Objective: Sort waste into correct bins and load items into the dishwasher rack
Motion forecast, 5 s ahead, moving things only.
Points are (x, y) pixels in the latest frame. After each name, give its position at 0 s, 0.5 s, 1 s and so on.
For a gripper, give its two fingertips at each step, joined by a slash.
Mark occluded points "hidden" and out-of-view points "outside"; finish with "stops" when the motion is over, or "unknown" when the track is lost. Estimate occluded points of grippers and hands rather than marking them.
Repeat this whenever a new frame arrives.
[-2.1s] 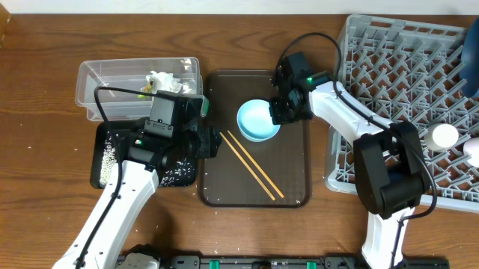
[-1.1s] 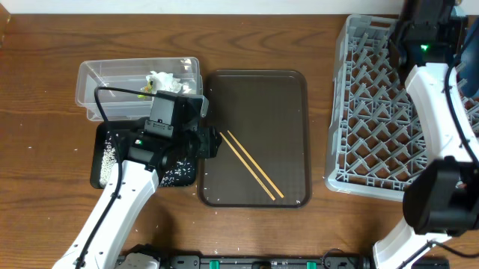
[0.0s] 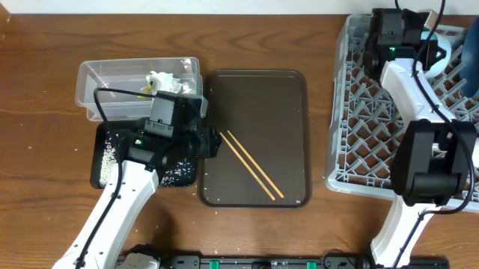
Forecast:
light blue bowl: (435, 54) (430, 58) (407, 73) hidden (397, 84) stops
wooden chopstick: (255, 164) (255, 164) (255, 164) (255, 164) (255, 164) (255, 164) (255, 164) (274, 135) (298, 99) (355, 102) (353, 111)
robot's left gripper: (203, 138)/(220, 139) (203, 138)/(220, 139) (203, 138)/(220, 139) (196, 143)/(213, 143) (153, 149)/(171, 142) (146, 149)/(164, 141) stops
robot's right gripper: (448, 51)/(448, 51) (444, 55)/(444, 55) (398, 73)/(416, 69) (337, 74)/(362, 70) (268, 142)/(283, 131) (262, 176)/(272, 165) (268, 178)/(277, 169) (273, 171)/(273, 171) (296, 120)/(296, 120) (360, 118)/(360, 118) (347, 110)/(362, 112)

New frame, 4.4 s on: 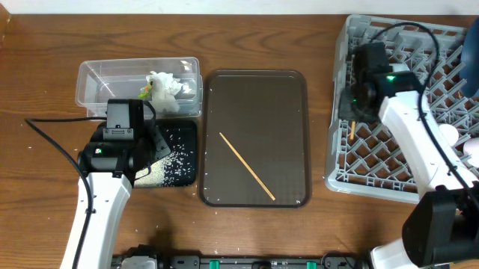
wooden chopstick: (356, 100) (353, 109) (351, 118) stops
wooden chopstick: (247, 166) (247, 166) (247, 166) (247, 166) (274, 150) (320, 124) (353, 110) (350, 117) stops
robot's left gripper: (146, 150)/(165, 140) (146, 150)/(165, 140) (146, 150)/(165, 140) (146, 150)/(166, 140) (146, 150)/(166, 140) (146, 150)/(165, 140) (143, 150)/(168, 139) (136, 168)/(166, 159) (110, 173)/(151, 166) stops
robot's right gripper: (358, 114)/(358, 114) (351, 120)/(362, 122) (288, 112)/(307, 107) (249, 171)/(261, 160) (264, 162)/(264, 162) (332, 90)/(332, 90) (353, 110)/(360, 111) (371, 105)/(388, 109) (375, 109)/(417, 120) (370, 155)/(411, 168) (369, 158)/(411, 171)

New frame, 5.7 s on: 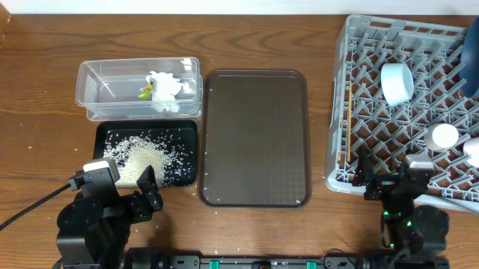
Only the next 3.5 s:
robot's left gripper: (110, 174)/(151, 167) (110, 175)/(151, 167) (109, 175)/(151, 167) (109, 175)/(151, 167) (115, 170)/(153, 162) (123, 156)/(158, 150) stops
robot's right gripper: (364, 148)/(407, 152) (356, 151)/(396, 155) stops

